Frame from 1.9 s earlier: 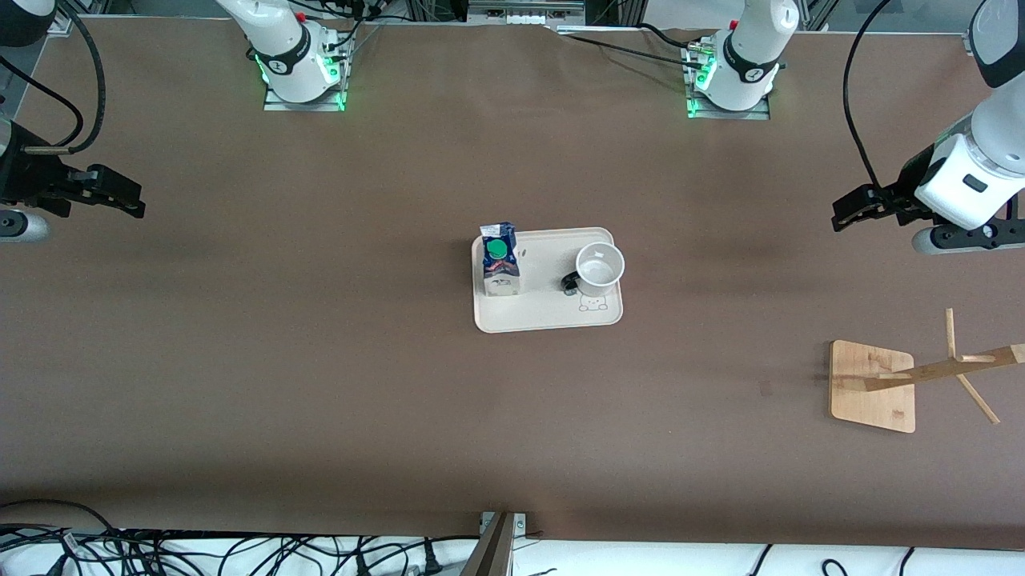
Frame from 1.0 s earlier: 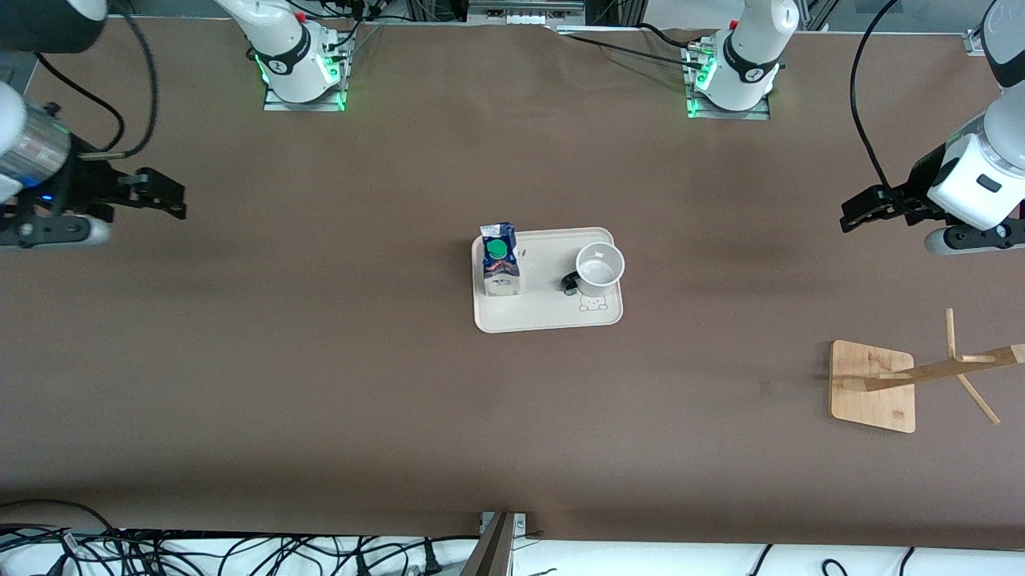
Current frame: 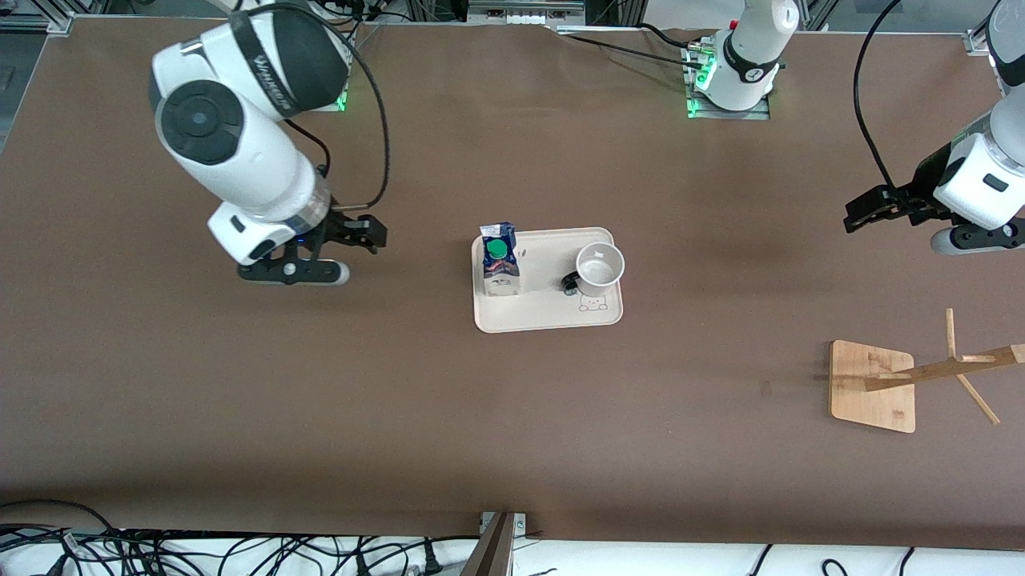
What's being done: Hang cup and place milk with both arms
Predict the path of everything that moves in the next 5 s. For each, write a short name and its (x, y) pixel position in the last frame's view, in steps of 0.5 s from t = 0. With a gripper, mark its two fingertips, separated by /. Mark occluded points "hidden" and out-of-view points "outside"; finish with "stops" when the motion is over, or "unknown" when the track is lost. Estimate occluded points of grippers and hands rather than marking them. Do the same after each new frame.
blue and white milk carton: (500, 261) (500, 261) (500, 261) (500, 261) (500, 261) (500, 261) (500, 261) (499, 261) (497, 259) (473, 257) (382, 254)
robot's left gripper: (849, 227)/(908, 220) (847, 227)/(907, 221) (846, 226)/(906, 221) (845, 226)/(905, 221) (844, 226)/(904, 221) (844, 226)/(903, 221) (840, 225)/(900, 220) (828, 218)/(887, 215) (815, 209)/(876, 208) (791, 215)/(848, 220) (748, 196)/(801, 216)
robot's right gripper: (316, 247)/(373, 249) (396, 233)/(449, 241) (449, 232)/(498, 244) (462, 233)/(510, 245) (469, 234)/(516, 245) (470, 235)/(516, 245) (472, 239)/(518, 249) (477, 243)/(512, 250) (487, 242)/(509, 247) (482, 230)/(506, 235) (443, 217)/(471, 220)

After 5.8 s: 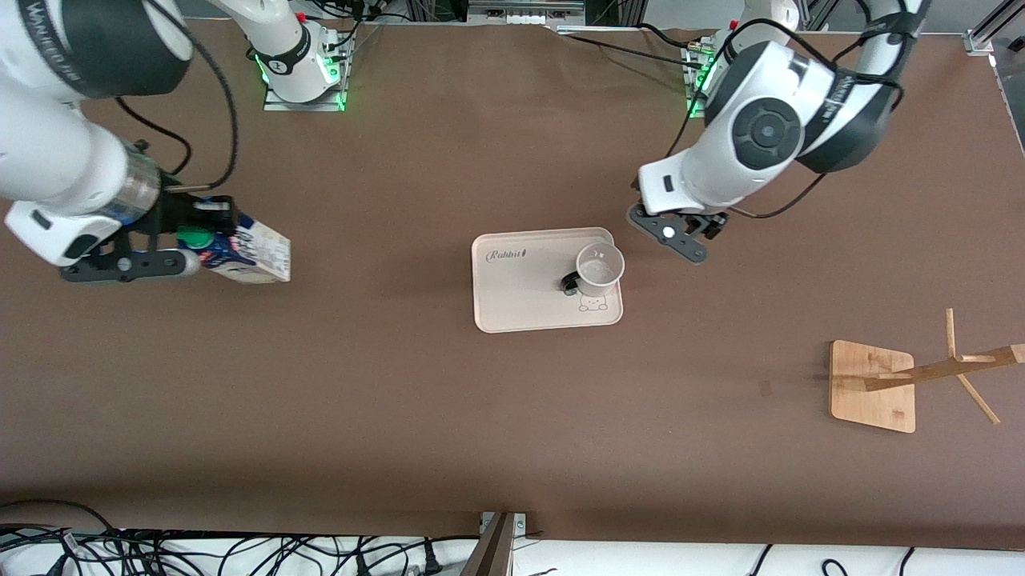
blue and white milk carton: (240, 250) (208, 248) (211, 253) (218, 266) stops
white smiley mug: (597, 269) (597, 269) (597, 269) (597, 269) (600, 273) (632, 279) (708, 281) (799, 281) (849, 289) (886, 299) (922, 308)
robot's left gripper: (643, 199)/(685, 228) (589, 203)/(622, 235) (582, 215)/(609, 247) (578, 226)/(601, 258) (586, 245)/(595, 257) (603, 260)/(605, 262) (679, 255)/(682, 257) (798, 265)/(802, 266) (878, 262)/(882, 262) (923, 270)/(927, 270) (929, 285)/(933, 286)
robot's right gripper: (193, 232)/(225, 230) (156, 237)/(186, 234) (172, 245)/(200, 243) (180, 263)/(206, 261) (190, 257)/(215, 255) (196, 257)/(220, 256) (193, 259)/(219, 258) (173, 257)/(221, 256) (147, 253)/(200, 252) (72, 231)/(136, 231) (92, 216)/(149, 214)

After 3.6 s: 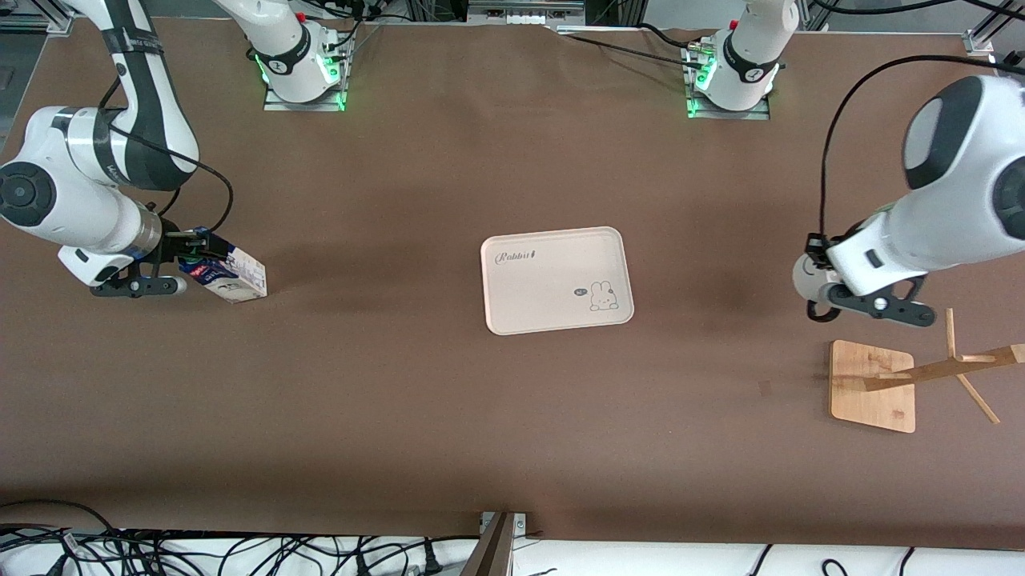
white smiley mug: (822, 282) (858, 291) (895, 301) (931, 311) (942, 321) (955, 328) (947, 356) (943, 377) (937, 360) stops
robot's left gripper: (821, 263)/(825, 264) (894, 263)/(898, 263) (924, 271)/(928, 272) (931, 291)/(935, 291) (940, 301)/(945, 302) (964, 308)/(968, 309) (946, 313)/(966, 317) (911, 299)/(974, 312) (873, 240)/(936, 255) (862, 204)/(924, 214) (853, 199)/(914, 205)
robot's right gripper: (172, 258)/(221, 257) (127, 248)/(183, 247) (74, 224)/(138, 224) (79, 214)/(138, 214) (59, 220)/(125, 219) (59, 228)/(127, 226) (60, 216)/(128, 214) (60, 220)/(128, 218) stops

